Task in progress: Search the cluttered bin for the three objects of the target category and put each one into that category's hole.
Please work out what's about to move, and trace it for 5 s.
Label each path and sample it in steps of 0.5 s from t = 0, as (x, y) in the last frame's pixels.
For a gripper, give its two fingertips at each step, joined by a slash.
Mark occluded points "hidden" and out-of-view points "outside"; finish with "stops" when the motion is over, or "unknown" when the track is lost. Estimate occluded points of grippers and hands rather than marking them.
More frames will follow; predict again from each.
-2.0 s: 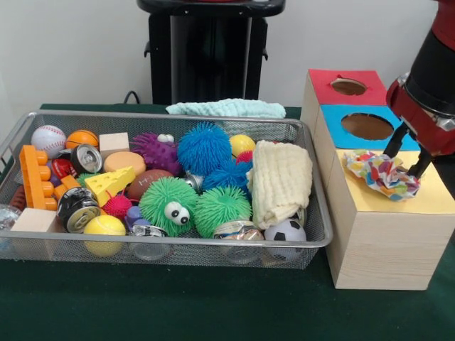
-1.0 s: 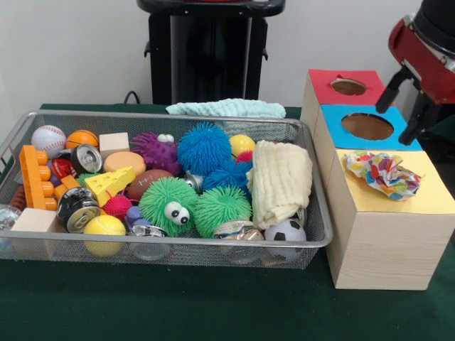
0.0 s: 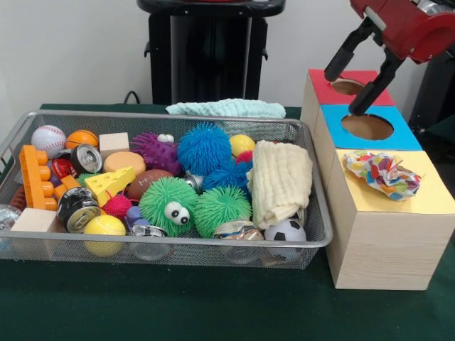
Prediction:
crumpled polka-dot paper: (382, 175) (382, 175) (382, 175) (382, 175) (382, 175) (382, 175) (382, 175) (382, 175) (392, 173) (400, 172) (403, 172)
gripper: (345, 100)/(326, 75) (371, 118)/(350, 94) (391, 155)/(366, 133) (364, 163)/(364, 163) (365, 169)/(365, 169) (368, 167)/(368, 167) (355, 182)/(355, 182) (351, 189)/(351, 189) (367, 176)/(367, 176) (386, 170)/(386, 170) (389, 168)/(389, 168)

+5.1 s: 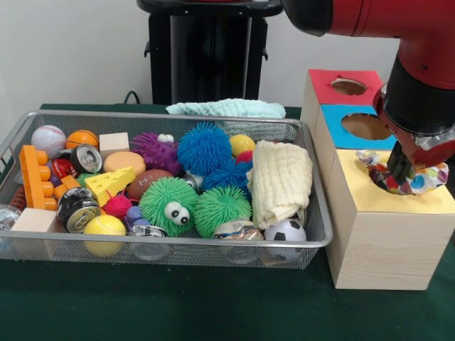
gripper: (389, 169)/(389, 169) (382, 185)/(382, 185) (382, 184)/(382, 184) (380, 184)/(380, 184) (365, 172)/(365, 172) (380, 133)/(380, 133) (415, 112)/(415, 112) (421, 123)/(421, 123) (414, 154)/(414, 154) (394, 171)/(394, 171) (380, 178)/(380, 178)

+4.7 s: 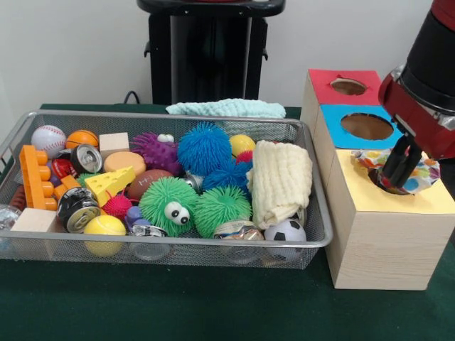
gripper: (386, 175)/(386, 175) (374, 179)/(374, 179) (365, 170)/(365, 170) (363, 150)/(363, 150) (392, 109)/(392, 109) (447, 76)/(447, 76) outside outside (431, 93)/(431, 93) (404, 113)/(404, 113) (390, 128)/(390, 128)

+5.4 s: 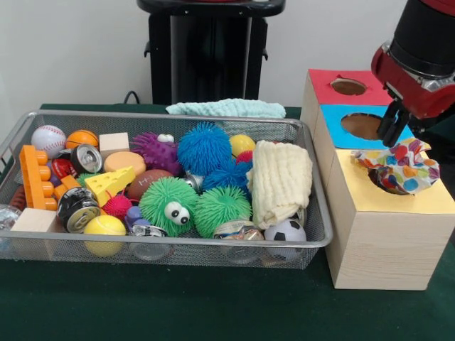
crumpled polka-dot paper: (400, 166) (400, 166) (400, 166) (400, 166) (396, 168) (387, 170) (387, 172) (387, 173) (388, 170) (388, 172) (407, 173)
gripper: (379, 135)/(379, 135) (393, 140)/(393, 140) (405, 141)/(405, 141) (414, 153)/(414, 153) (410, 150)/(410, 150) (396, 144)/(396, 144) (391, 147)/(391, 147) (385, 154)/(385, 154) (366, 141)/(366, 141) (355, 151)/(355, 151) (379, 161)/(379, 161)

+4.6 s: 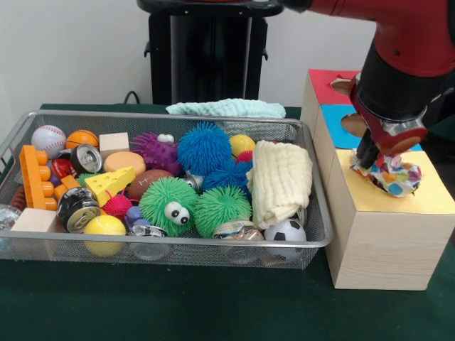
crumpled polka-dot paper: (388, 173) (410, 173) (417, 177) (411, 197) (402, 196) (355, 185) (341, 175) (341, 176) (327, 206) (291, 262) (291, 263)
gripper: (357, 154)/(357, 154) (390, 158)/(390, 158) (428, 142)/(428, 142) (415, 187)/(415, 187) (413, 186)/(413, 186) (382, 178)/(382, 178) (359, 162)/(359, 162) (364, 163)/(364, 163) (414, 186)/(414, 186) (442, 177)/(442, 177) (382, 142)/(382, 142)

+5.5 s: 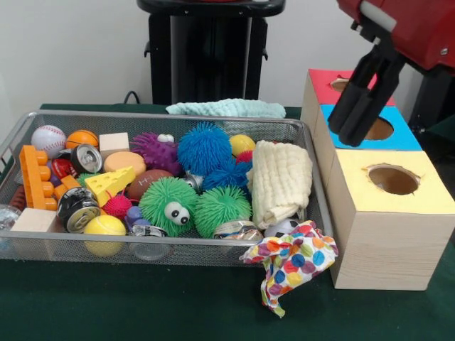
gripper: (333, 130)/(333, 130) (323, 174)/(323, 174) (321, 226)/(321, 226) (332, 235)/(332, 235) (344, 254)/(310, 221) (342, 254)/(308, 222) (320, 245)/(290, 212) (275, 234)/(253, 201) (245, 256)/(229, 226) (255, 292)/(241, 264) (286, 290)/(271, 263)

